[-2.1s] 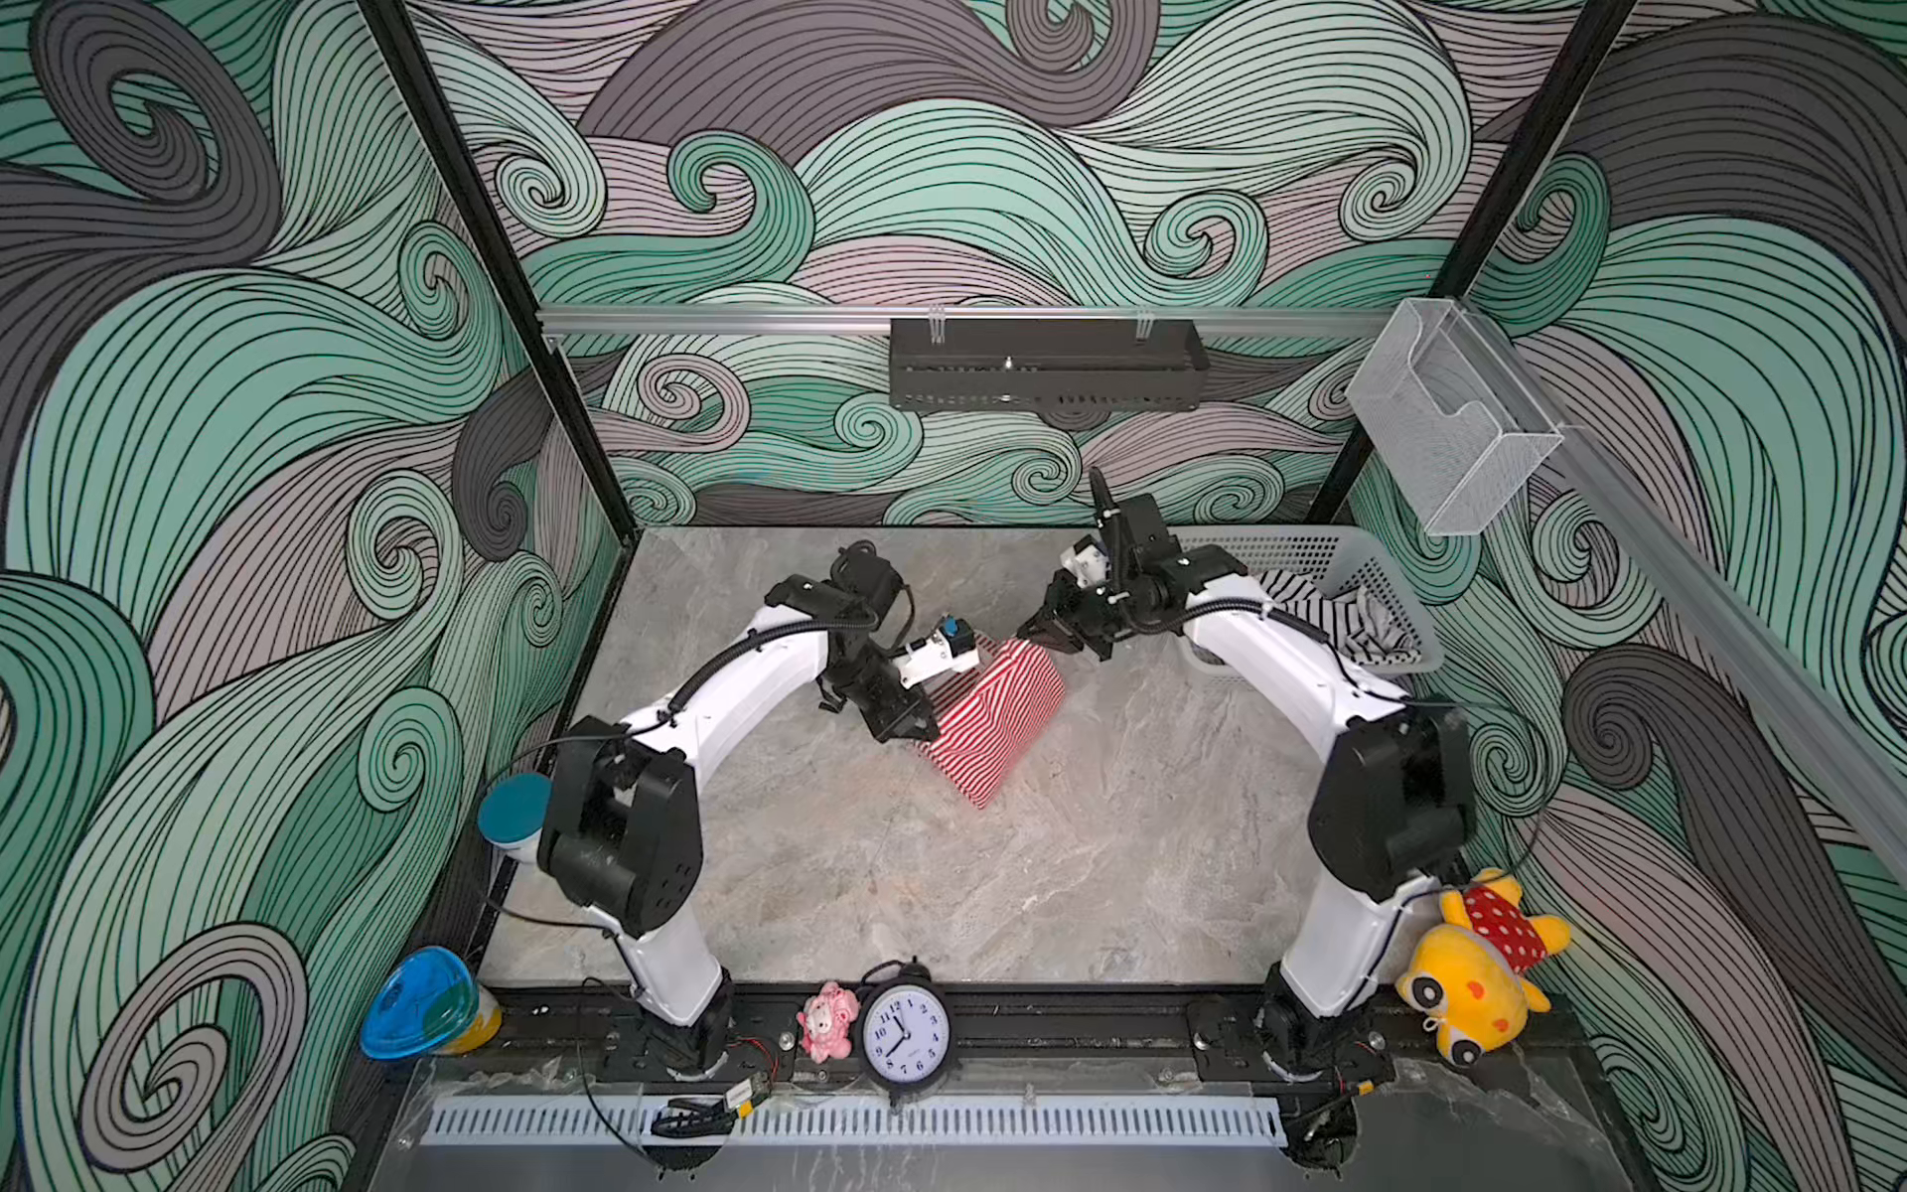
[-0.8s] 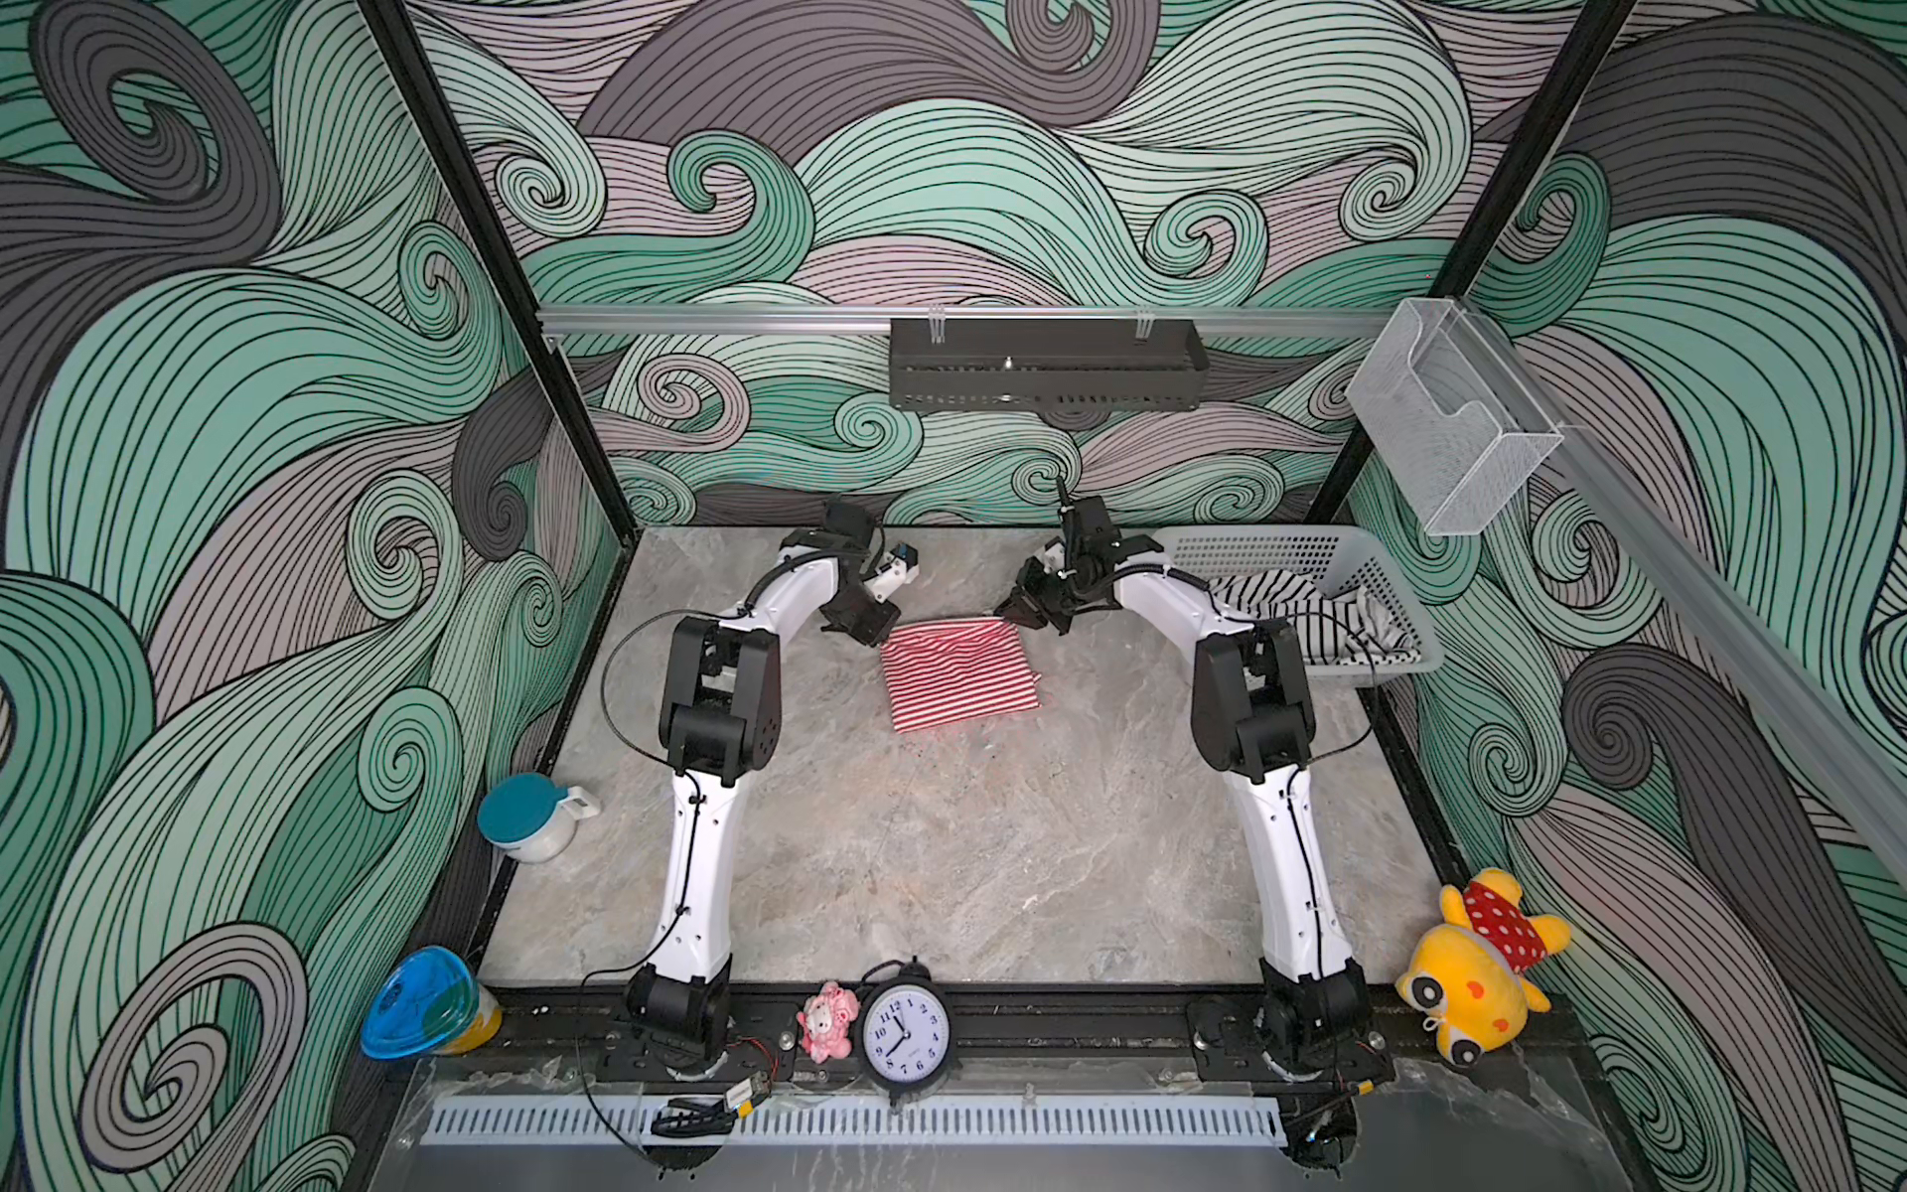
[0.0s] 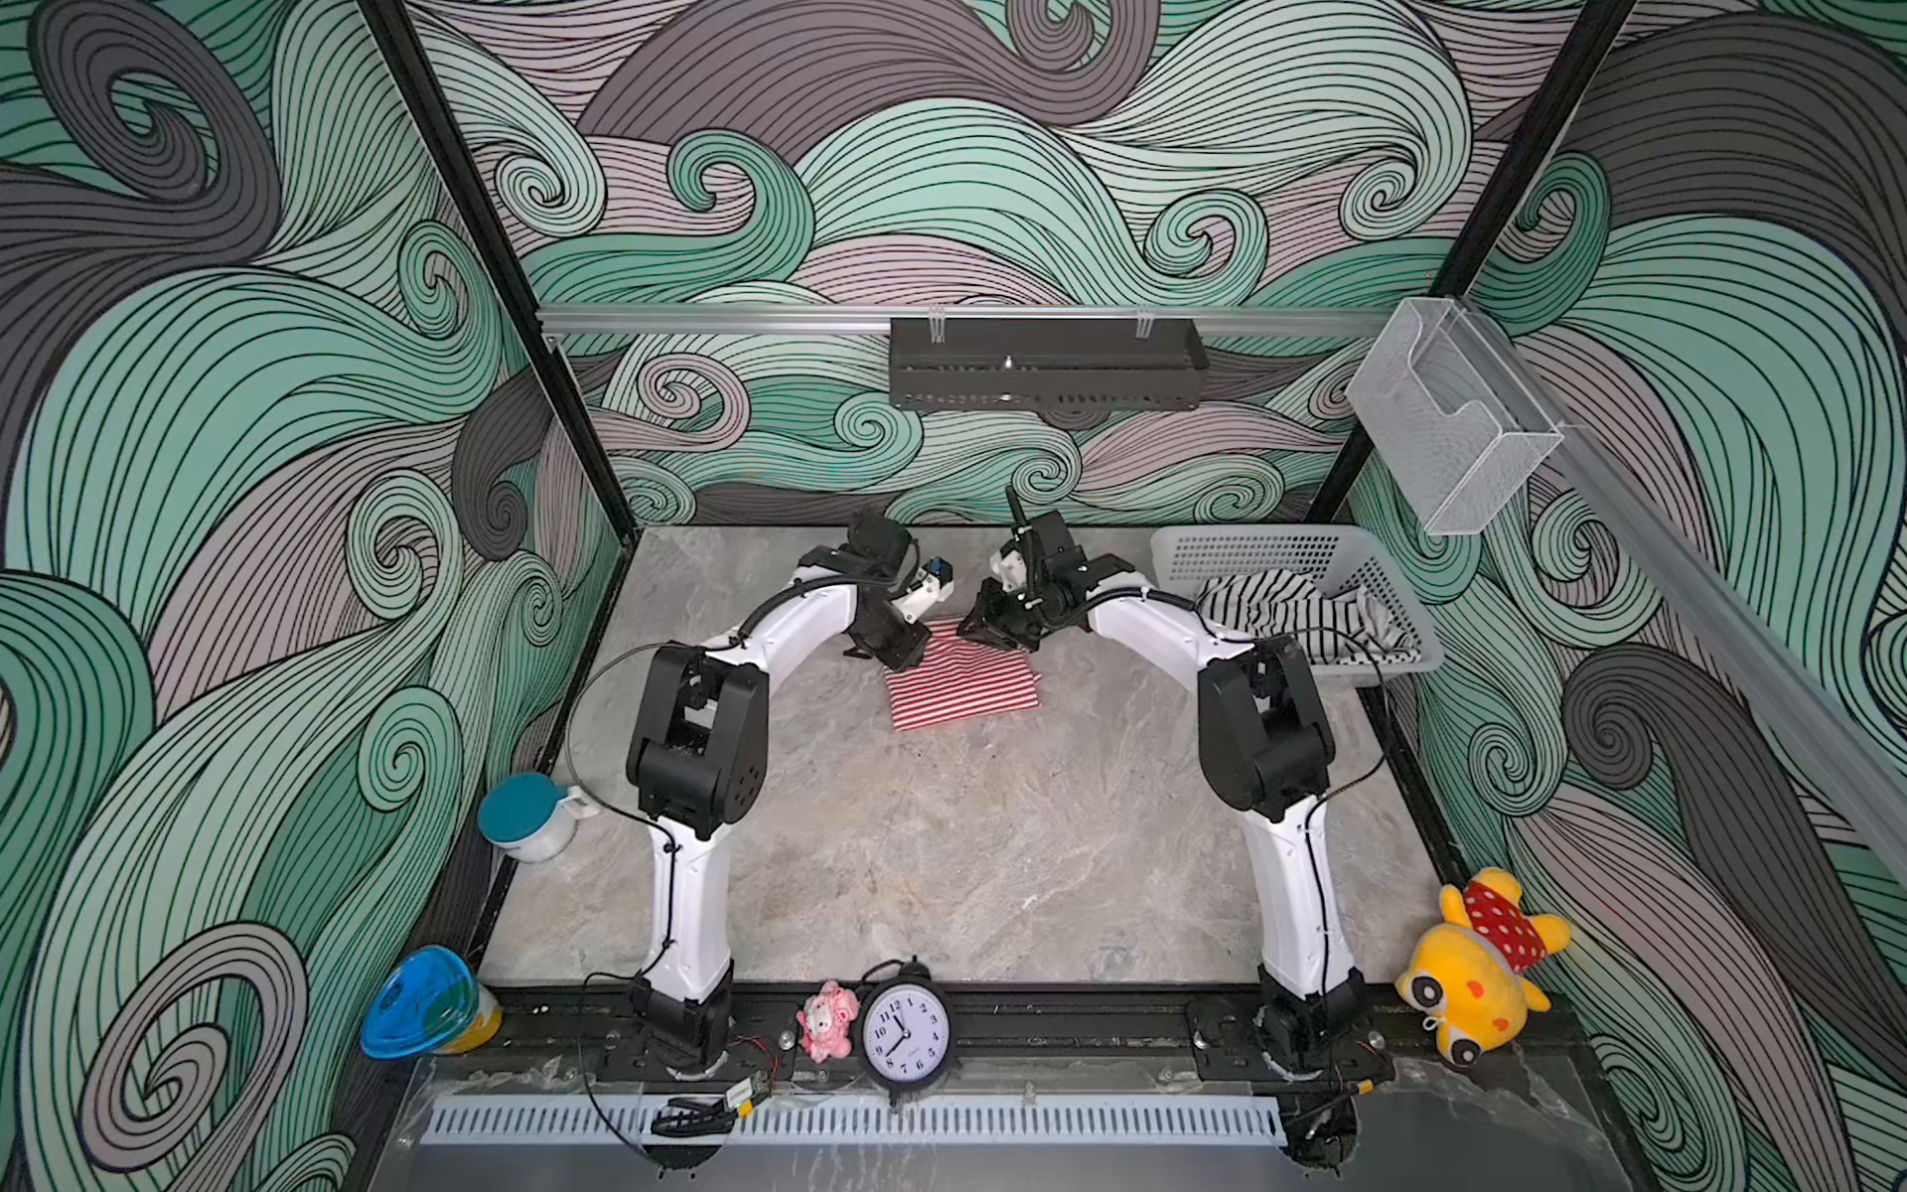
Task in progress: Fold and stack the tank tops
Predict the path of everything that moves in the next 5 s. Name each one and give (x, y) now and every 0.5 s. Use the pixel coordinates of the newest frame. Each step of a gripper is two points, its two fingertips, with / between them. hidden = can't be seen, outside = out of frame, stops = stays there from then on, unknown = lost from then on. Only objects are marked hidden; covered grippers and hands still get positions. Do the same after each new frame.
red and white striped tank top: (959, 673) (959, 673) (959, 673) (955, 673) (948, 670) (948, 670) (948, 670) (933, 681) (849, 702) (728, 711) (662, 709)
robot's left gripper: (907, 651)/(918, 659) (901, 680)/(911, 686) (893, 679)/(902, 686) (878, 673)/(888, 680) (776, 680)/(785, 686) (844, 624)/(860, 636) (930, 664)/(945, 676) (905, 691)/(919, 704) (778, 706)/(795, 717) (649, 734)/(668, 742) (603, 735)/(622, 740)
robot's right gripper: (961, 630)/(967, 634) (993, 652)/(997, 655) (983, 609)/(988, 614) (988, 615)/(994, 622) (990, 607)/(1002, 620) (1021, 659)/(1045, 675) (1049, 682)/(1074, 699) (1049, 682)/(1074, 699) (1041, 671)/(1066, 689) stops

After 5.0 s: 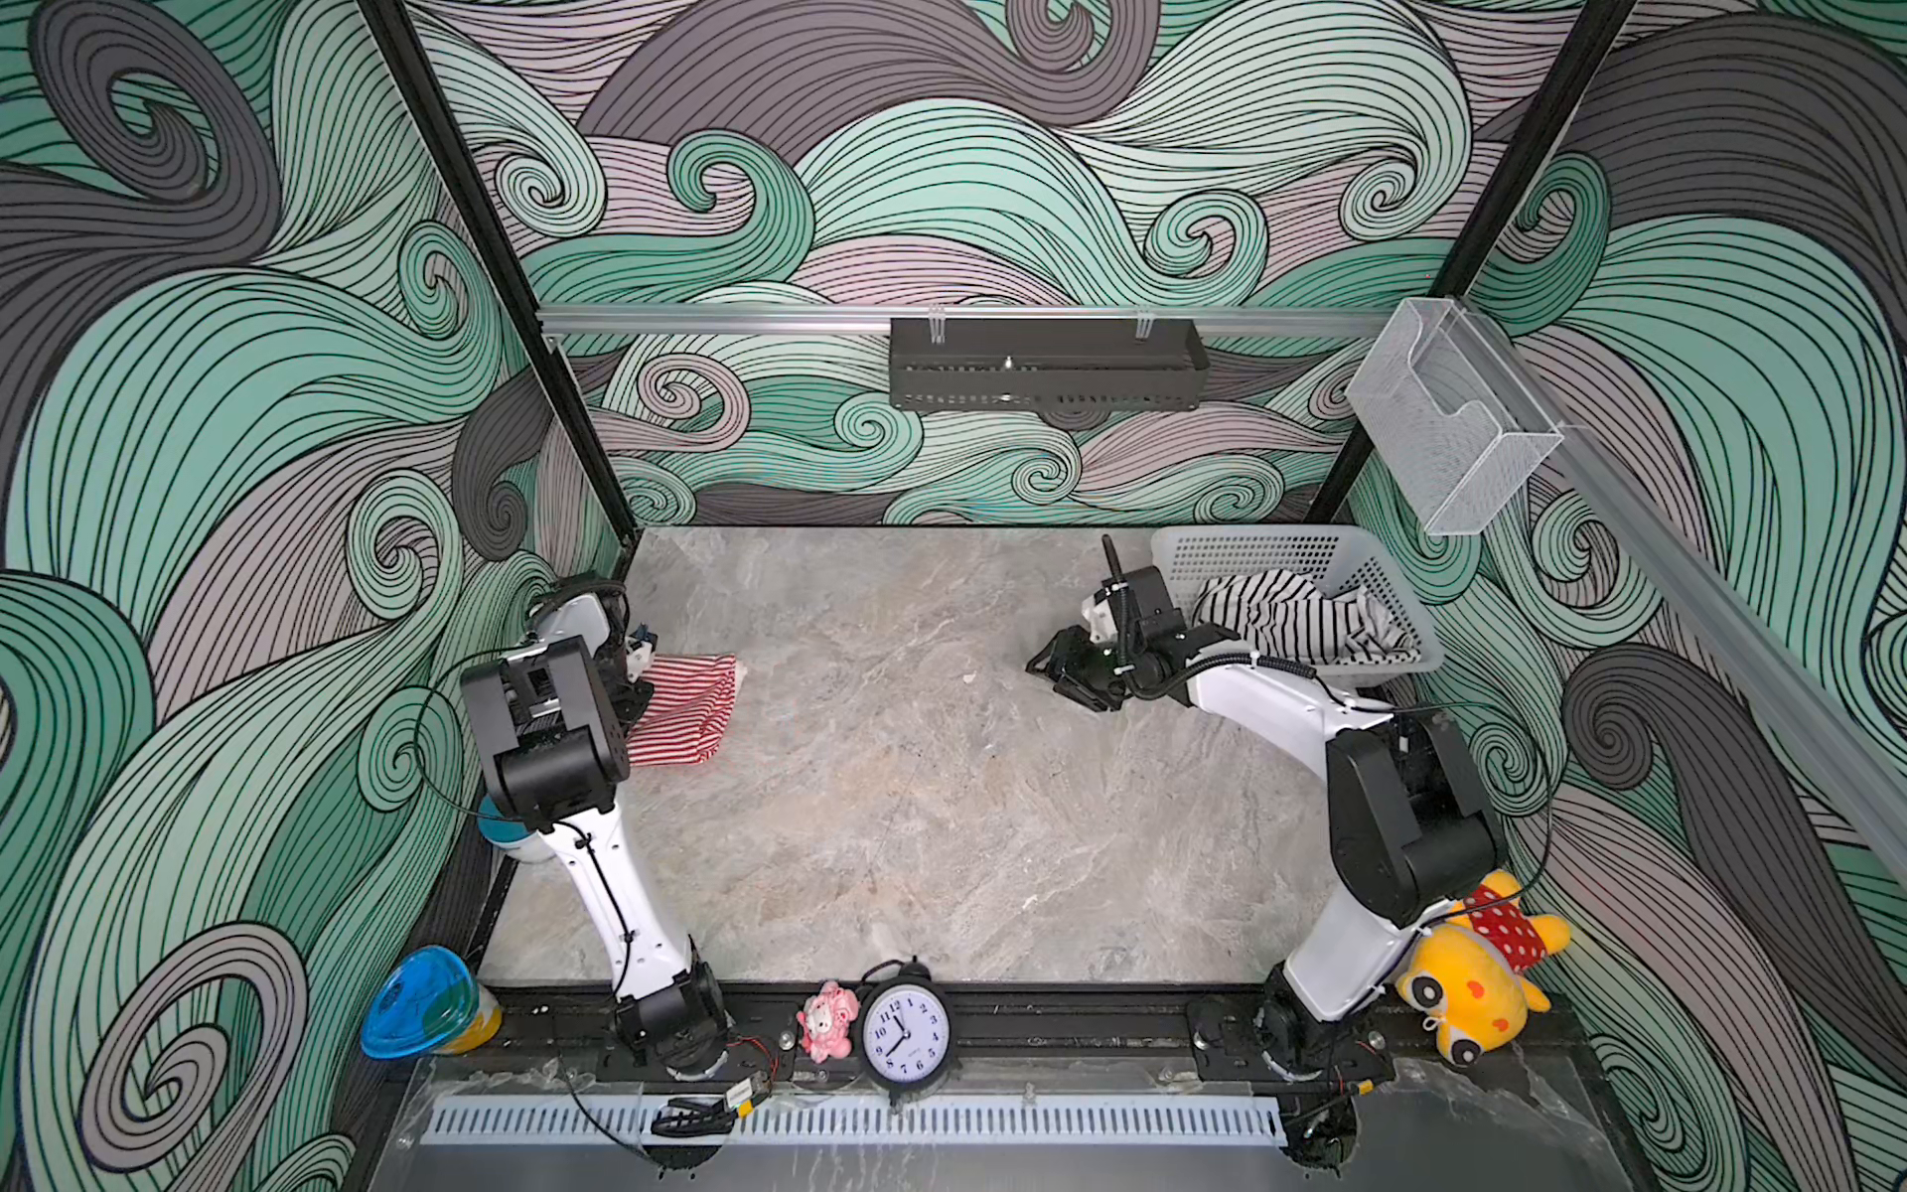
black and white striped tank top: (1302, 620) (1302, 620) (1302, 620) (1302, 620) (1302, 620) (1302, 620) (1302, 620) (1300, 620) (1301, 604) (1231, 582) (1102, 632)
robot's left gripper: (603, 735)/(622, 740) (643, 714)/(663, 719) (708, 730)/(726, 734) (707, 760)/(725, 764) (747, 682)/(766, 686) (826, 742)/(844, 750) (827, 747)/(845, 755) (827, 747)/(844, 754) (826, 742)/(843, 749) stops
robot's right gripper: (1029, 668)/(1053, 685) (1051, 639)/(1081, 659) (1093, 646)/(1122, 667) (1124, 641)/(1154, 664) (1225, 566)/(1275, 600) (1323, 588)/(1388, 612) (1326, 646)/(1389, 660) (1342, 649)/(1342, 649) (1373, 509)/(1373, 509) (1253, 425)/(1253, 425) (1053, 453)/(1053, 453)

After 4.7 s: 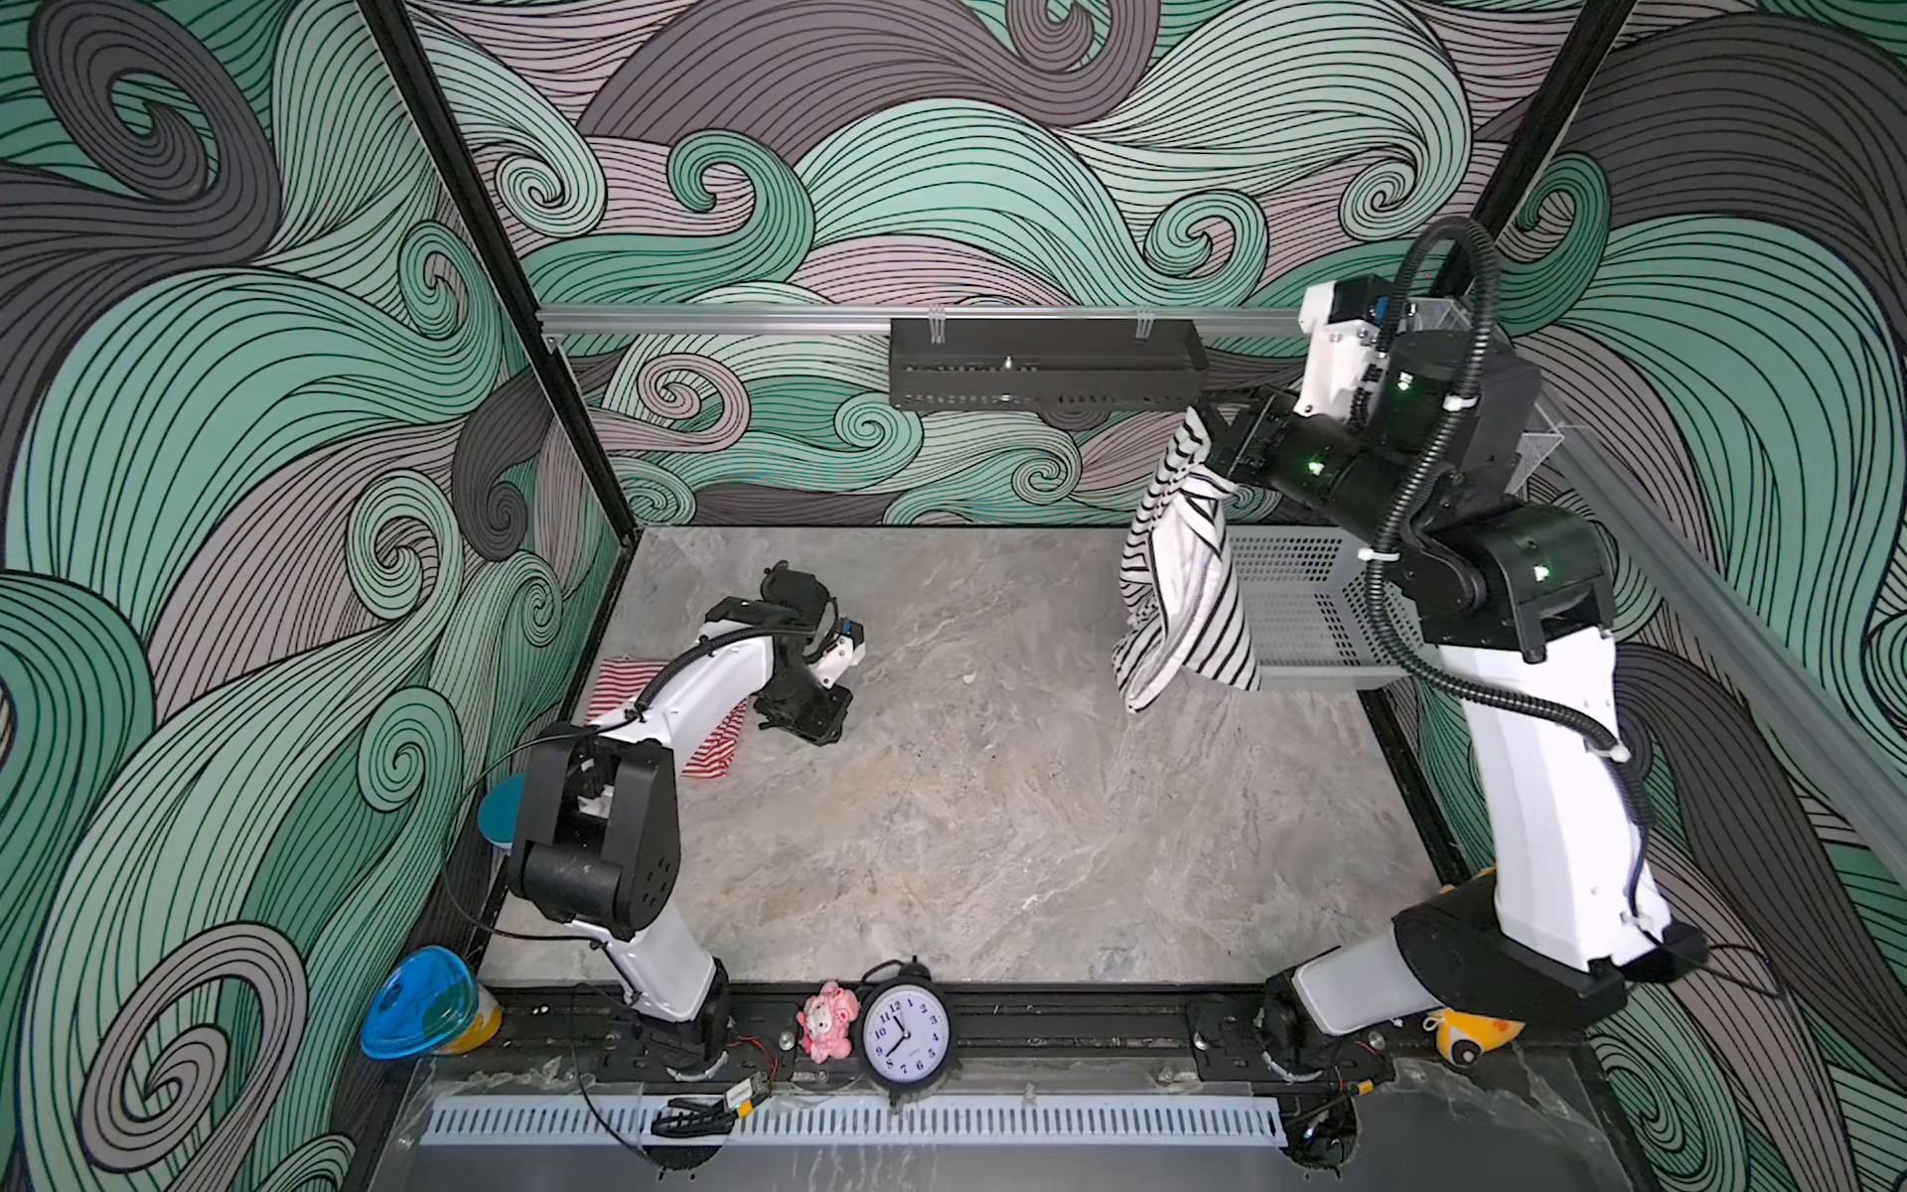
black and white striped tank top: (1183, 575) (1049, 670) (983, 703) (986, 694) stops
robot's left gripper: (821, 730)/(839, 737) (810, 741)/(828, 749) (789, 741)/(808, 749) (833, 738)/(850, 745) (868, 771)/(880, 784) (863, 757)/(877, 774) (868, 746)/(882, 763) (874, 740)/(887, 755) (870, 740)/(880, 751) (874, 749)/(874, 749) (857, 716)/(857, 717)
robot's right gripper: (1201, 398)/(1201, 398) (958, 552)/(958, 552) (833, 650)/(876, 650) (977, 723)/(1002, 726) (1053, 738)/(1062, 743) stops

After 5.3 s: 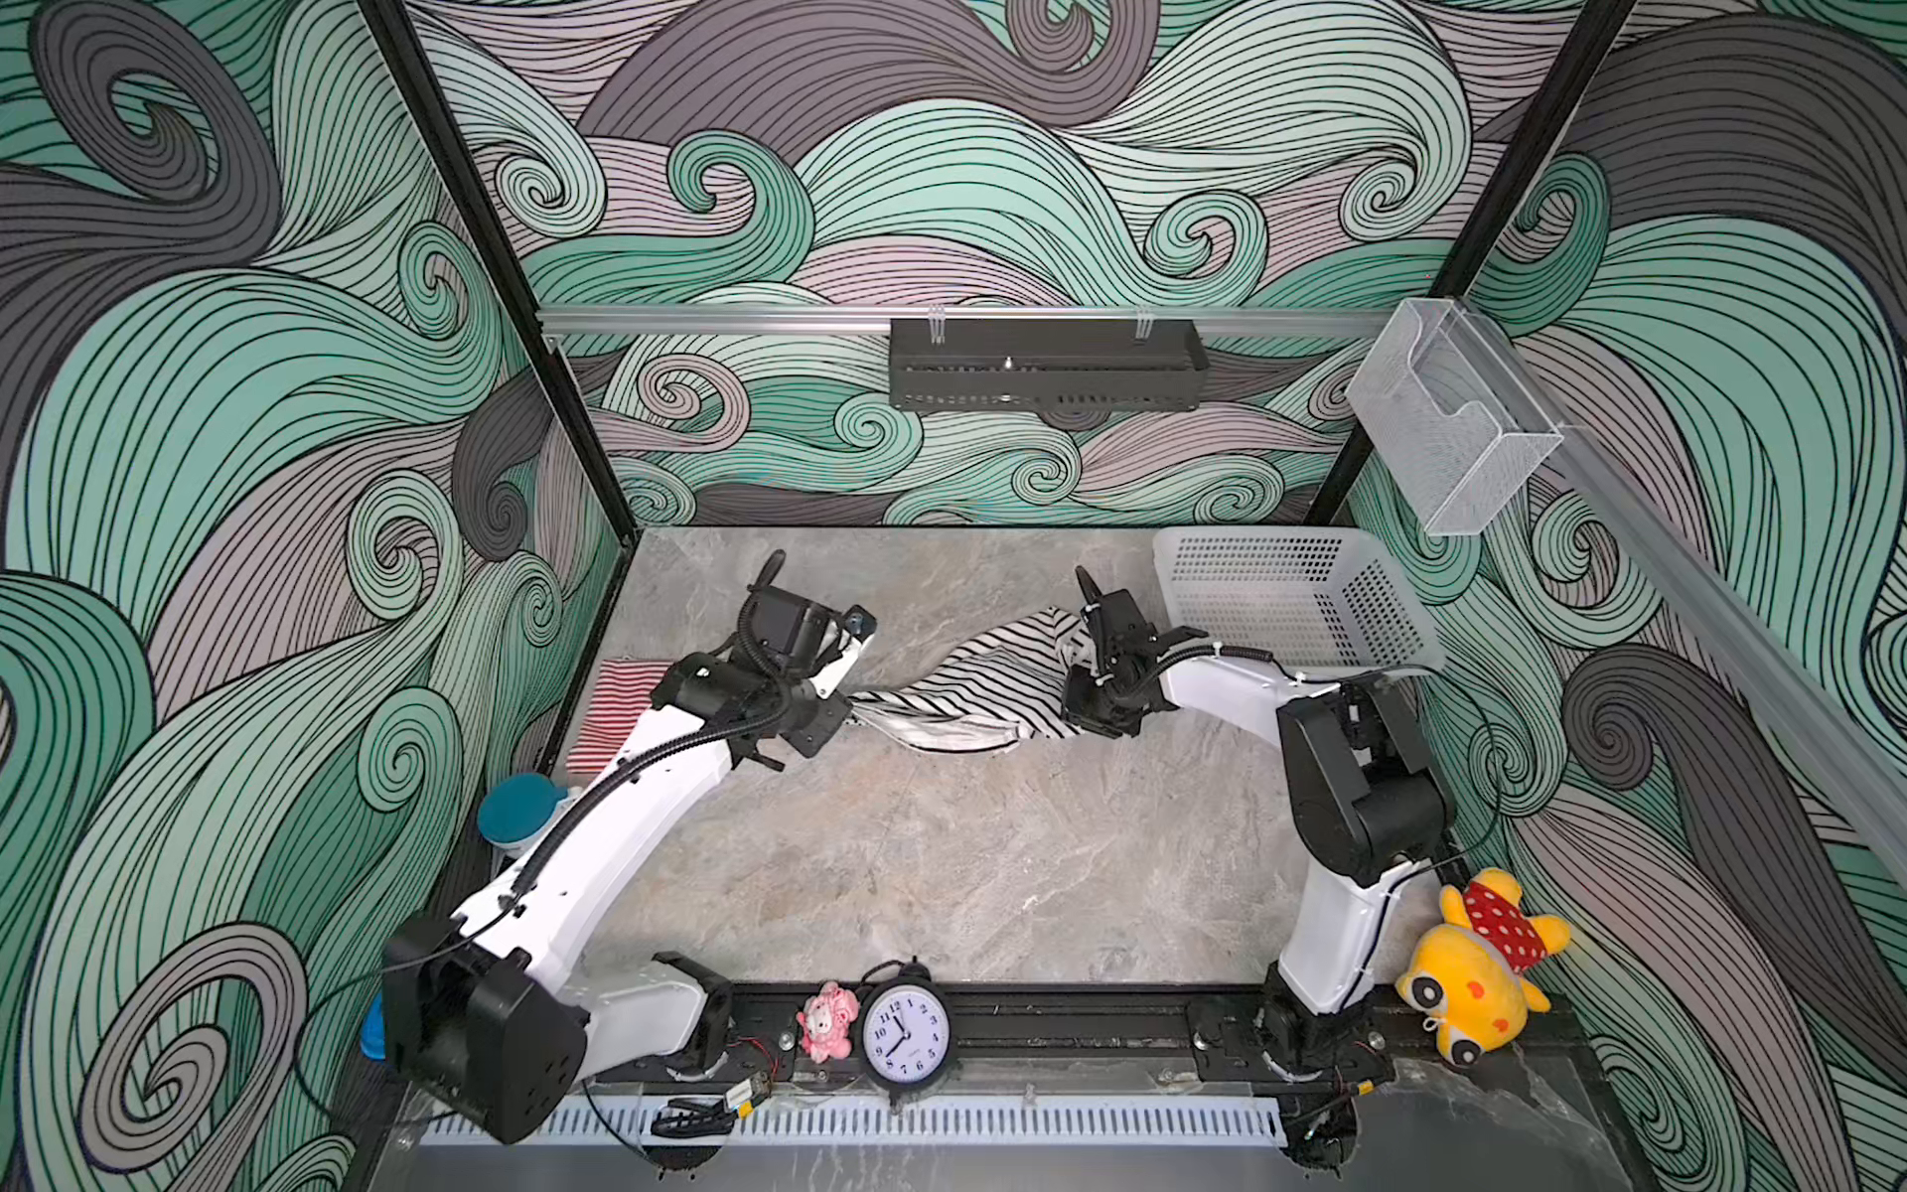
black and white striped tank top: (986, 688) (957, 700) (934, 706) (943, 690) (952, 683) (959, 715) (962, 730) (962, 730) (962, 730) (962, 728) (962, 694)
robot's left gripper: (816, 699)/(817, 699) (795, 710)/(796, 711) (788, 715)/(789, 716) (785, 714)/(786, 715) (764, 611)/(765, 611) (780, 702)/(781, 702) (770, 732)/(771, 732) (772, 733)/(773, 733) (771, 735)/(772, 735) (771, 732)/(772, 732) (769, 625)/(769, 625)
robot's right gripper: (1063, 716)/(1082, 723) (1014, 713)/(1037, 720) (970, 751)/(990, 756) (985, 742)/(985, 742) (1050, 614)/(1050, 614) (1023, 701)/(1037, 702) (1016, 706)/(1041, 706) (1032, 739)/(1060, 738) (1045, 741)/(1056, 741) (1056, 739)/(1057, 739) (1110, 654)/(1111, 654)

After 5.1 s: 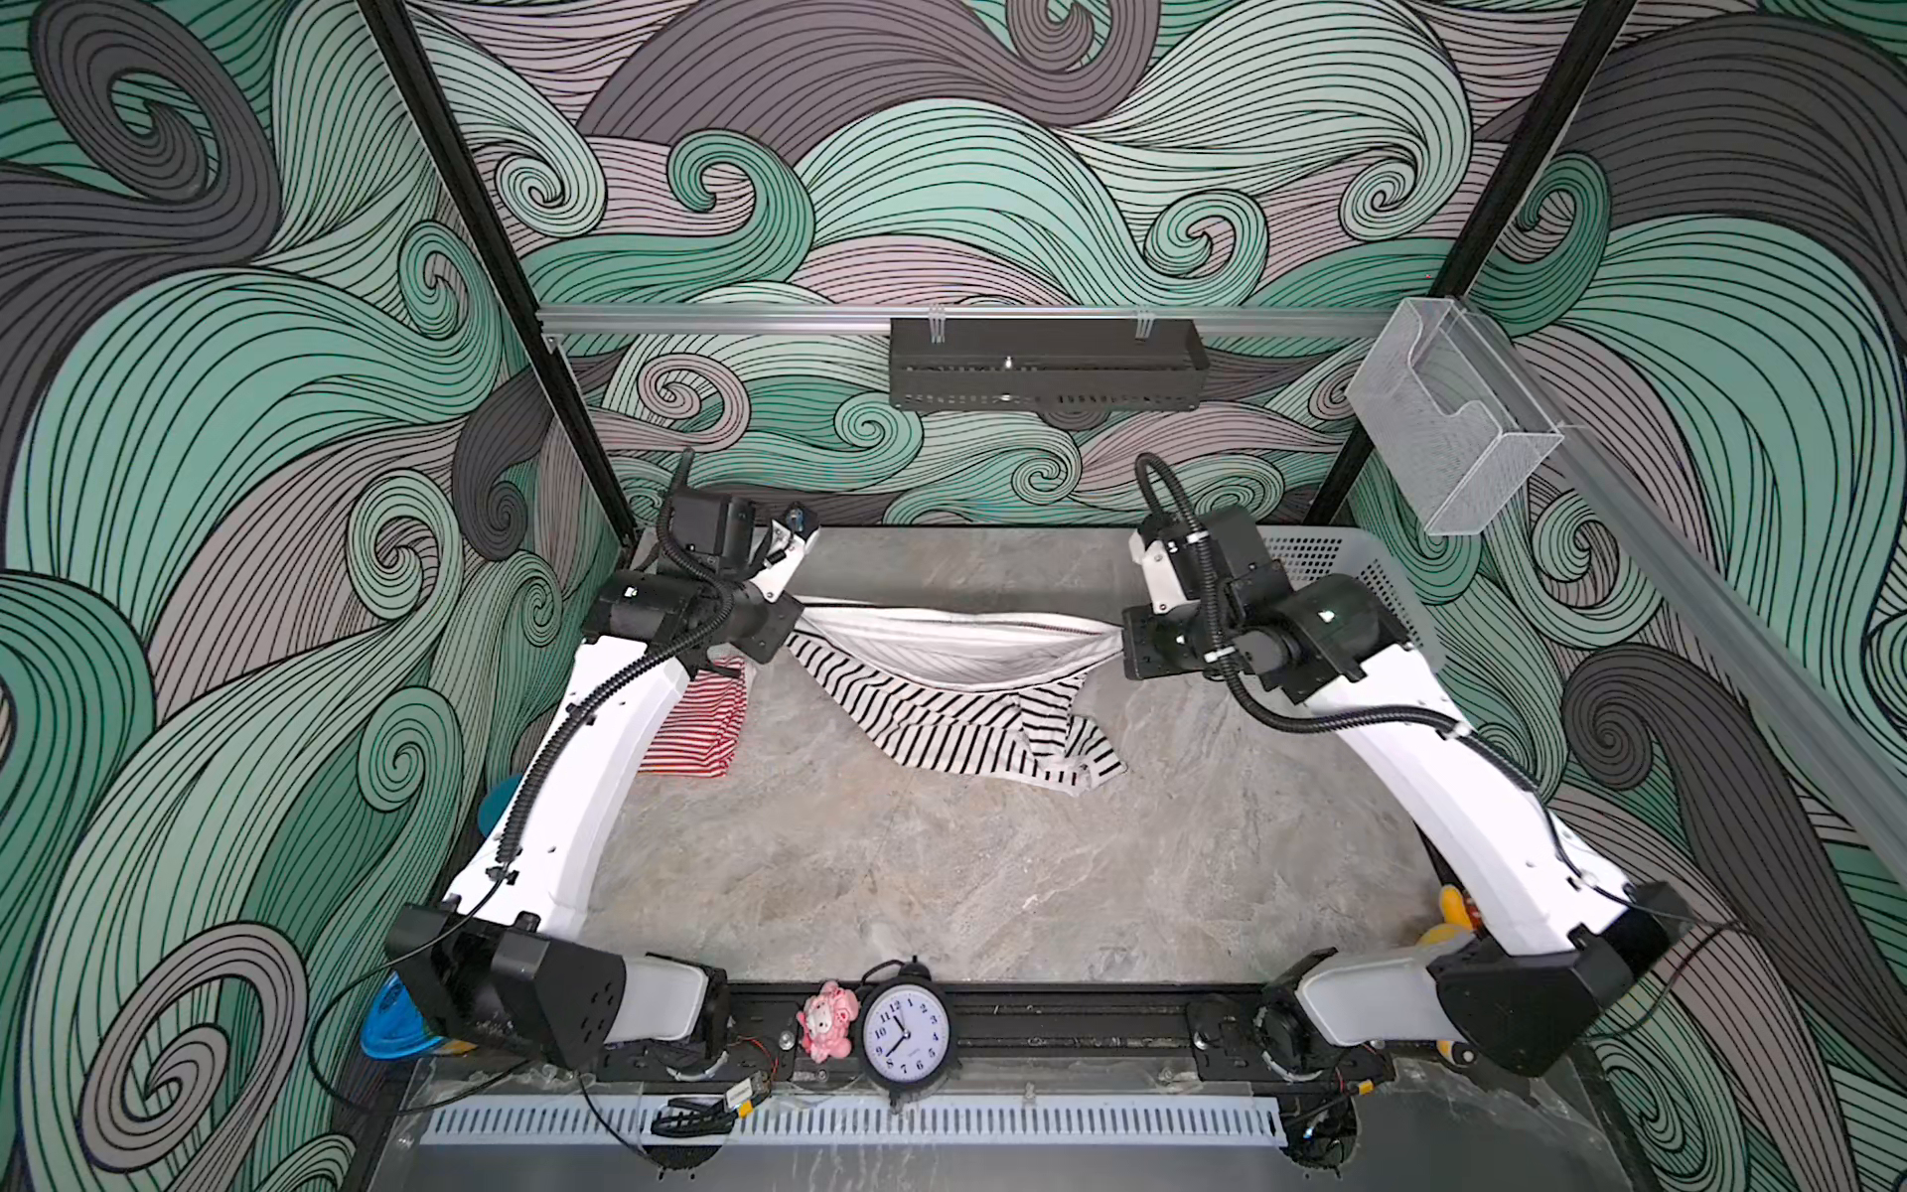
black and white striped tank top: (962, 685) (965, 641) (973, 641) (980, 611) (978, 511) (973, 597) (968, 682) (968, 710) (968, 732) stops
robot's left gripper: (768, 604)/(768, 604) (723, 515)/(724, 516) (720, 459)/(721, 460) (804, 415)/(805, 415) (764, 382)/(765, 382) (797, 661)/(797, 662) (793, 769)/(794, 769) (790, 815)/(791, 815) (790, 856)/(792, 859) (776, 873)/(782, 885) (836, 793)/(843, 803)
robot's right gripper: (1129, 640)/(1129, 640) (1218, 594)/(1218, 594) (1262, 532)/(1262, 532) (1173, 453)/(1173, 453) (1197, 411)/(1197, 411) (1137, 660)/(1137, 660) (1120, 761)/(1120, 761) (1123, 839)/(1123, 839) (1137, 884)/(1142, 885) (1126, 882)/(1147, 889) (1077, 834)/(1098, 841)

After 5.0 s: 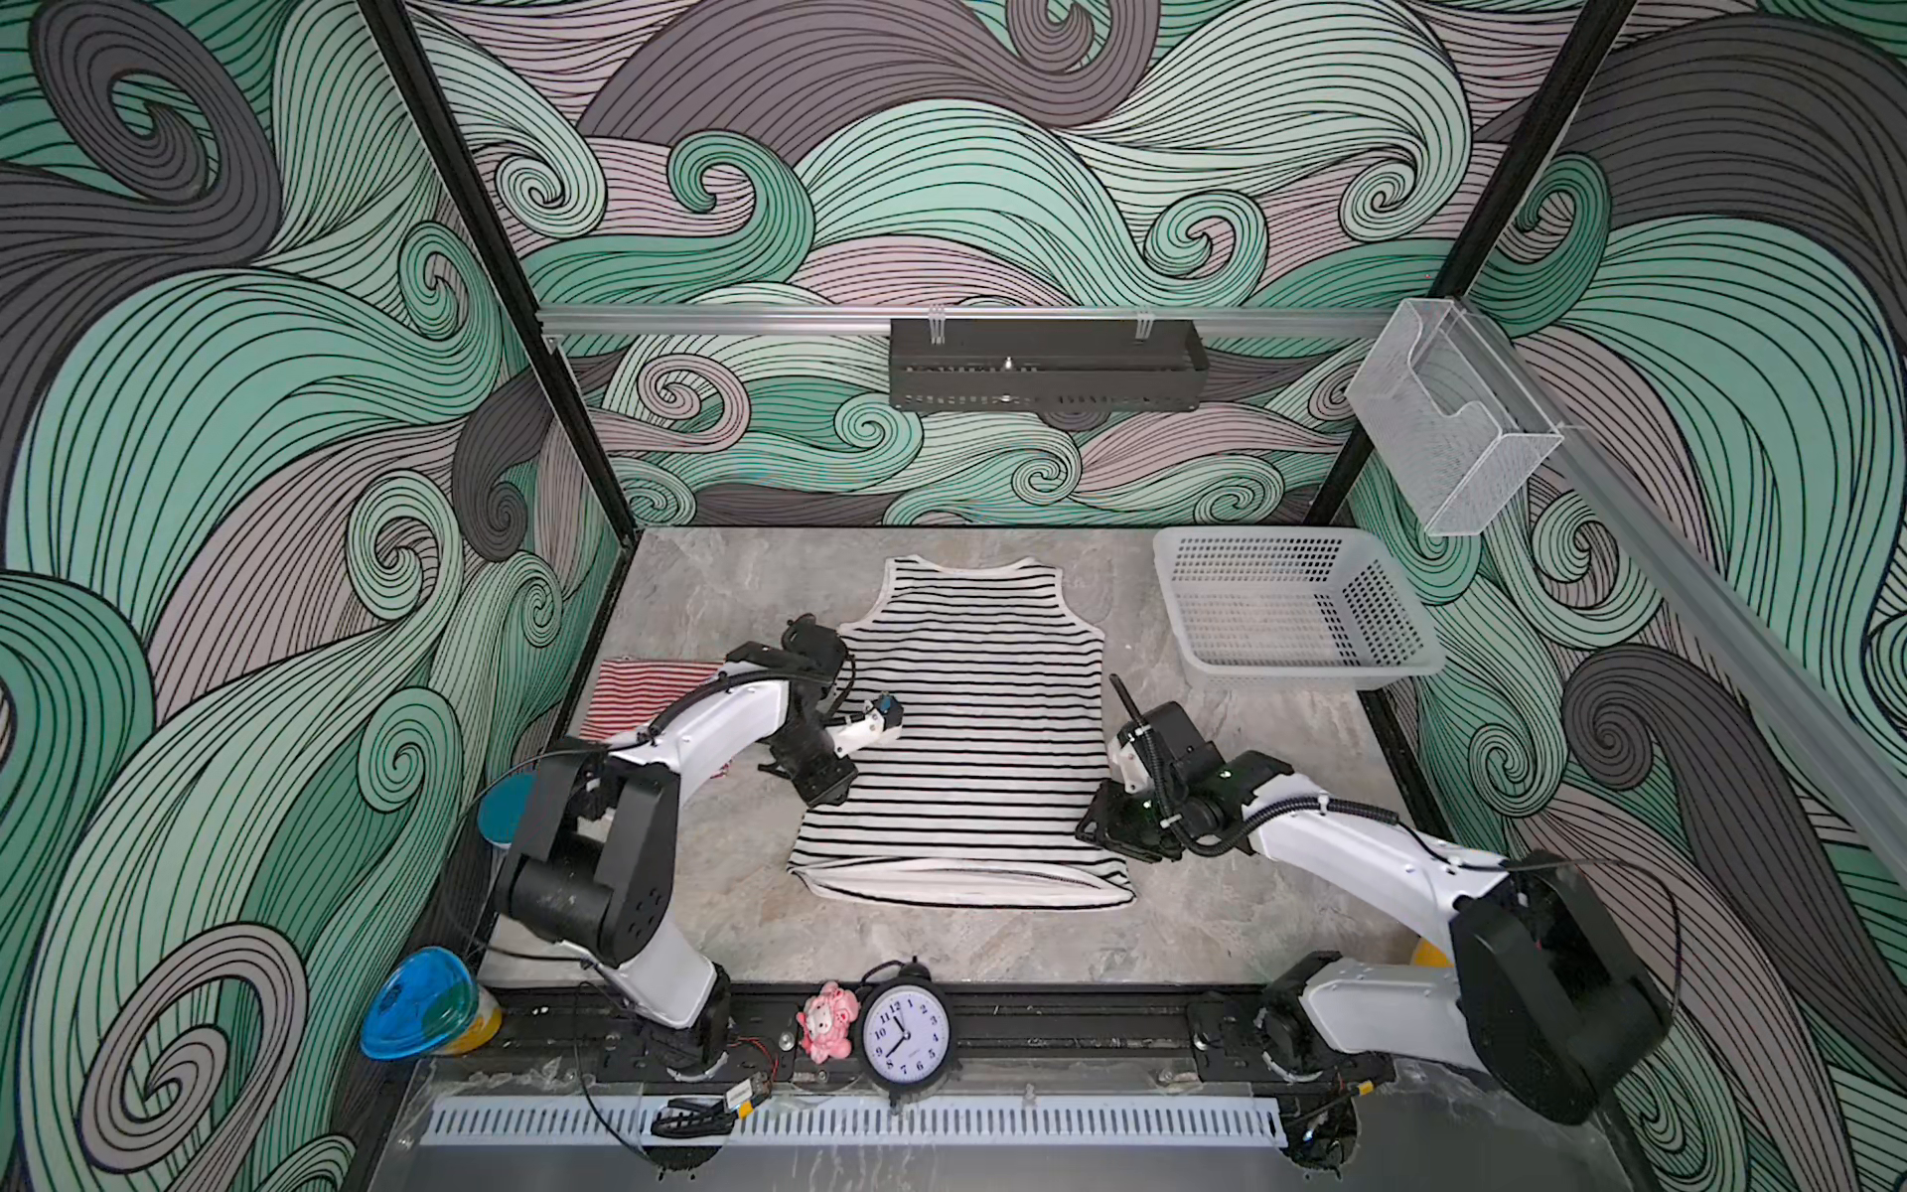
robot's left gripper: (836, 793)/(843, 803) (863, 842)/(868, 852) (852, 896)/(855, 907) (878, 794)/(882, 803) (908, 676)/(913, 683) (881, 697)/(887, 705) (862, 714)/(870, 724) (870, 642)/(879, 650) (847, 674)/(855, 682) (845, 733)/(853, 741) (848, 720)/(856, 728)
robot's right gripper: (1077, 834)/(1098, 841) (1044, 864)/(1066, 868) (1062, 892)/(1085, 896) (1068, 893)/(1092, 901) (1076, 887)/(1101, 896) (1128, 844)/(1154, 859) (1128, 768)/(1155, 781) (1040, 825)/(1068, 833) (1051, 793)/(1079, 802) (1089, 716)/(1115, 726) (1071, 768)/(1101, 773)

